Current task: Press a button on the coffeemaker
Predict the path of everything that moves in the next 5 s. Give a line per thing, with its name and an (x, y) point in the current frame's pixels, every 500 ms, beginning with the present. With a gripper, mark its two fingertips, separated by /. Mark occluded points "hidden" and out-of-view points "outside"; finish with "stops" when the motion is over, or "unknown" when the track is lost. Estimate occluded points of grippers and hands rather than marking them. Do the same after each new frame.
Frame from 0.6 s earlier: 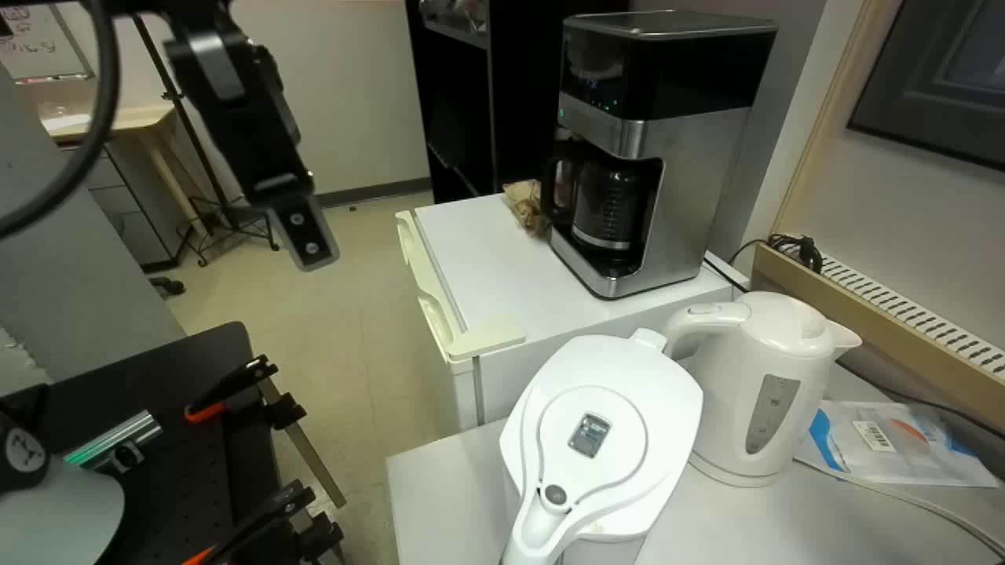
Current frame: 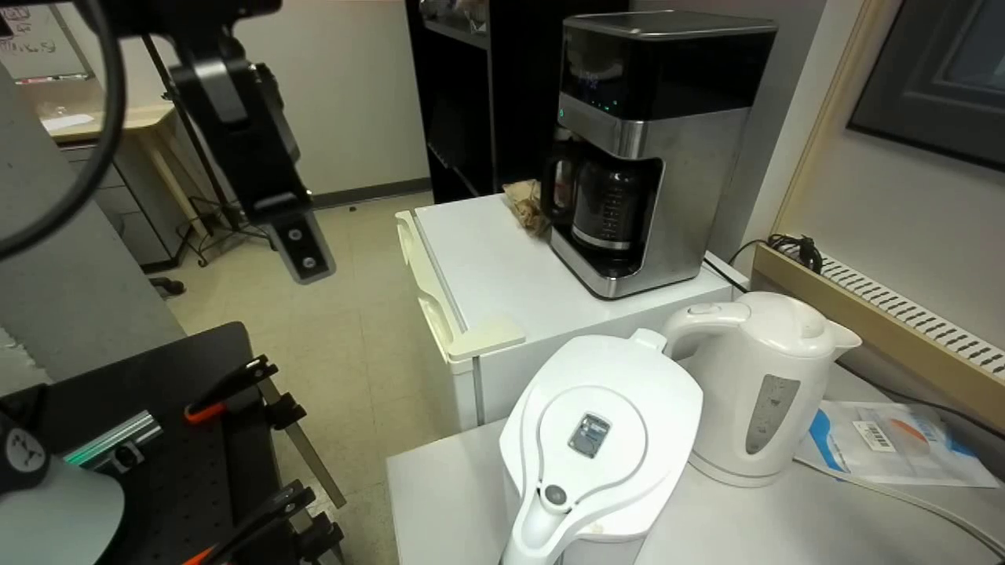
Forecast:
gripper: (321, 276)/(303, 222) (332, 253)/(308, 208) (385, 198)/(339, 194) (448, 159)/(424, 173) (506, 136)/(505, 136) (549, 123)/(548, 124) (569, 119)/(569, 119) (588, 119)/(587, 120) (598, 122)/(597, 122) stops

